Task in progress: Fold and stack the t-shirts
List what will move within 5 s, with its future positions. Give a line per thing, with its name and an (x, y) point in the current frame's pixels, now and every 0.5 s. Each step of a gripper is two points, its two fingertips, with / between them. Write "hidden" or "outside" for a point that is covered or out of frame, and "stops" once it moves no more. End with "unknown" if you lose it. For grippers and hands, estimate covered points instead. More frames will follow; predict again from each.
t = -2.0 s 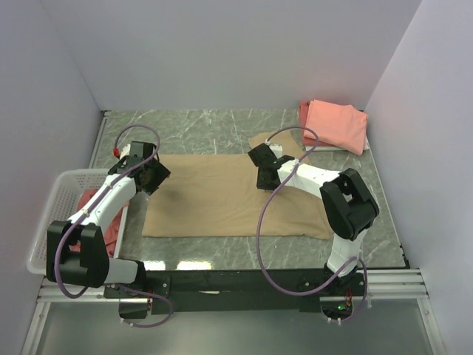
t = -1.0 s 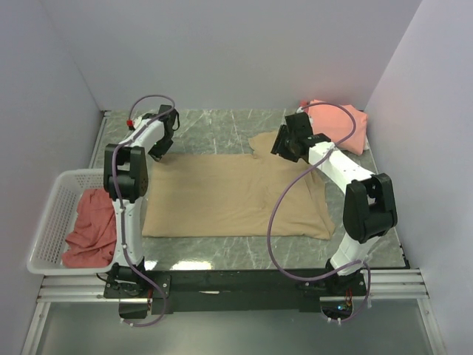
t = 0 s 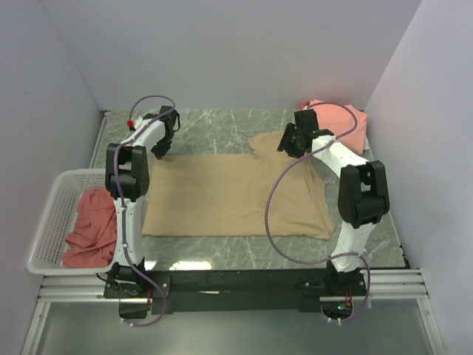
tan t-shirt: (238, 192) (238, 192) (238, 192) (238, 192) (238, 192) (238, 193) (238, 196) (237, 201) (237, 204) stops
robot's left gripper: (159, 158)/(159, 158) (159, 159)/(159, 159) (159, 159)/(159, 159) (159, 159)/(159, 159) (159, 158)/(159, 158) (158, 155)/(158, 155) (154, 159)/(154, 159) (154, 164)/(154, 164) (152, 170)/(152, 170) (152, 173)/(152, 173) (152, 179)/(152, 179)
robot's right gripper: (279, 150)/(289, 154) (286, 141)/(296, 144) (291, 143)/(299, 145) (295, 146)/(297, 146) (298, 146)/(298, 146) (306, 139)/(306, 139) (312, 151)/(312, 151) (315, 174)/(315, 174) (316, 177)/(316, 177) (317, 186)/(317, 186) (317, 189)/(317, 189)

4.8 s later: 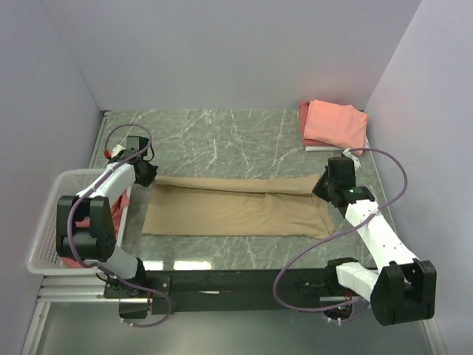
robot's left gripper: (152, 179)/(152, 179) (151, 179)/(151, 179) (148, 190)/(154, 180) (170, 180)/(173, 176) (198, 190)/(200, 189) (209, 191)/(210, 190) (210, 194)/(211, 193) (211, 195)/(213, 194) (213, 196)/(214, 195) (215, 196)/(217, 195) (233, 200)/(238, 198)
robot's right gripper: (317, 189)/(317, 189) (318, 190)/(318, 190) (309, 197)/(319, 204) (301, 176)/(311, 181) (280, 170)/(291, 173) (271, 173)/(282, 175) (273, 178)/(276, 179) (277, 177)/(277, 177) (279, 185)/(279, 185) (279, 204)/(280, 204) (288, 191)/(298, 196)

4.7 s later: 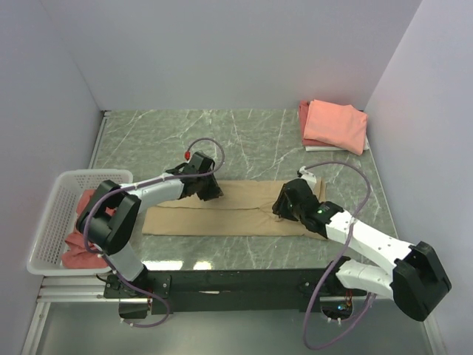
robot's left gripper: (219, 196)/(222, 194) (252, 203)/(259, 203) (273, 212)/(282, 215) (277, 215)/(284, 217) (277, 215)/(277, 215) (275, 208)/(275, 208) (273, 205)/(273, 205) (272, 200)/(272, 200) (270, 201)/(270, 201) (271, 198)/(271, 198) (269, 198)/(269, 198)
robot's right gripper: (274, 207)/(282, 210) (307, 181)/(316, 187) (302, 182)/(309, 186) (302, 178)/(309, 183) (301, 182)/(308, 187) (302, 186)/(309, 190) (304, 188)/(307, 190) (305, 189)/(309, 191) (302, 190)/(306, 192) (303, 191)/(304, 191) (304, 193)/(305, 194)

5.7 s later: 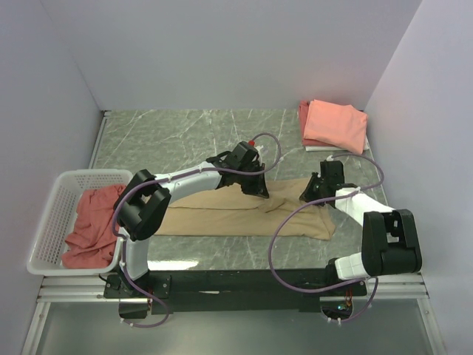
robot's left gripper: (268, 197)/(268, 197) (266, 193)/(266, 193) (267, 196)/(267, 196) (270, 190)/(270, 190) (265, 188)/(269, 188) (259, 188)/(263, 188) (273, 203)/(274, 203) (264, 207)/(267, 207) (232, 187)/(236, 186) (207, 211)/(209, 211) (216, 220)/(218, 219)
robot's right gripper: (301, 197)/(303, 199) (309, 195)/(309, 195) (310, 210)/(310, 210) (311, 215)/(311, 215) (313, 214)/(315, 215) (314, 195)/(322, 202) (304, 208)/(311, 215) (305, 210)/(311, 218) (299, 198)/(307, 205) (282, 199)/(291, 205) (268, 182)/(277, 187)

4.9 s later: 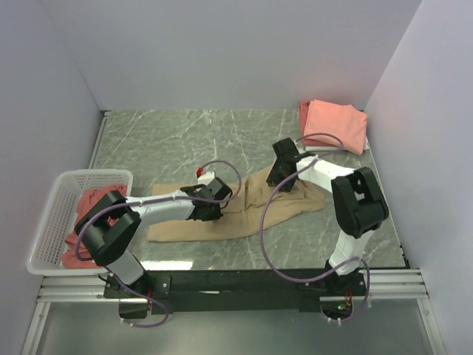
tan t-shirt: (236, 206) (229, 213) (224, 216) (223, 215) (223, 215) (223, 215) (223, 212) (223, 202) (223, 191) stops
robot's left gripper: (214, 217)/(215, 217) (229, 242)/(231, 242) (247, 214)/(250, 212) (226, 164)/(230, 162) (217, 147)/(226, 145) (224, 145)/(232, 145) (229, 139)/(229, 139) (203, 128)/(204, 127) (187, 130)/(198, 121) (173, 193)/(186, 181) (175, 242)/(188, 232)
robot's right gripper: (270, 185)/(279, 190) (250, 167)/(260, 169) (237, 156)/(248, 156) (252, 134)/(265, 137) (271, 159)/(280, 163) (270, 164)/(279, 168) (269, 153)/(272, 154) (262, 130)/(277, 134) (267, 153)/(282, 159) (253, 219)/(265, 222) (242, 260)/(251, 262)

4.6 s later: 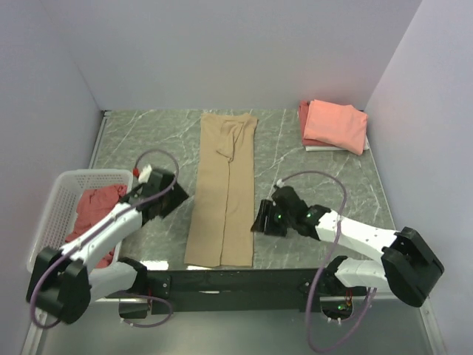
tan t-shirt: (223, 191) (223, 191) (224, 191) (227, 193) (230, 196) (230, 185) (229, 173) (229, 168) stops
robot's left gripper: (173, 207)/(186, 196) (176, 245)/(188, 235) (180, 258)/(190, 251) (195, 263)/(195, 263) (205, 272)/(205, 272) (210, 228)/(210, 228) (210, 189)/(210, 189) (209, 176)/(209, 176) (207, 173)/(207, 173) (207, 171)/(207, 171) (190, 166)/(201, 155)
robot's right gripper: (251, 229)/(264, 232) (241, 260)/(249, 262) (243, 261)/(246, 262) (250, 261)/(252, 262) (267, 269)/(268, 269) (251, 227)/(251, 227) (243, 185)/(243, 185) (248, 173)/(248, 173) (250, 173)/(250, 173) (249, 168)/(249, 168) (250, 158)/(261, 162)

